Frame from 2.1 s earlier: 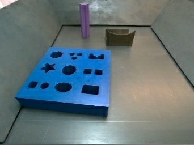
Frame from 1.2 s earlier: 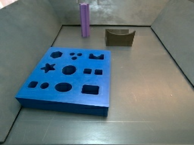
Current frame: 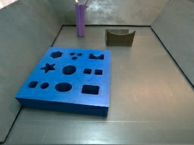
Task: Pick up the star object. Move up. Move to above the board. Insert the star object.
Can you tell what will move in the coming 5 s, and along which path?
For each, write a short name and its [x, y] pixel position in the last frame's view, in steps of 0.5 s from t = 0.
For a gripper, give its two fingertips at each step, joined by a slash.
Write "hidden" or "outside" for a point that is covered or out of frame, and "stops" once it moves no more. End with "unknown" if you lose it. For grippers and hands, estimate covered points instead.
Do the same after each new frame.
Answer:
purple star peg: [80, 19] [79, 20] [79, 17] [79, 11] [81, 6] [83, 1] [85, 2] [85, 3] [88, 6] [90, 9] [83, 11]
gripper: [86, 13]/[79, 12] [85, 13]/[78, 12] [85, 12]/[78, 11] [84, 1]/[76, 0] outside outside outside outside outside outside outside

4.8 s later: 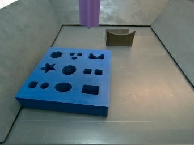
purple star peg: [89, 9] [73, 14] [57, 18] [47, 25] [45, 34] [44, 40] [43, 40] [49, 40] [37, 39] [39, 40] [42, 41]
blue board with shaped holes: [67, 79] [67, 79] [67, 79] [67, 79] [67, 79] [67, 79] [66, 75] [66, 75] [66, 75] [66, 74] [65, 74]
gripper: outside outside outside [57, 7]/[41, 5] [55, 24]/[40, 21] [56, 32]/[41, 30] [52, 31]/[37, 28] [59, 30]/[45, 27] [47, 30]/[33, 27] [52, 33]/[37, 31] [52, 33]/[38, 30]

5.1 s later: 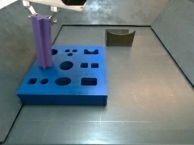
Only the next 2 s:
purple star peg: [43, 41] [52, 41] [61, 42] [67, 41] [67, 42]
blue board with shaped holes: [65, 74] [74, 74] [82, 73] [87, 71] [89, 71]
gripper: [53, 33]/[39, 30] [63, 31]/[49, 29] [70, 34]/[57, 32] [79, 34]/[66, 32] [77, 35]/[64, 33]

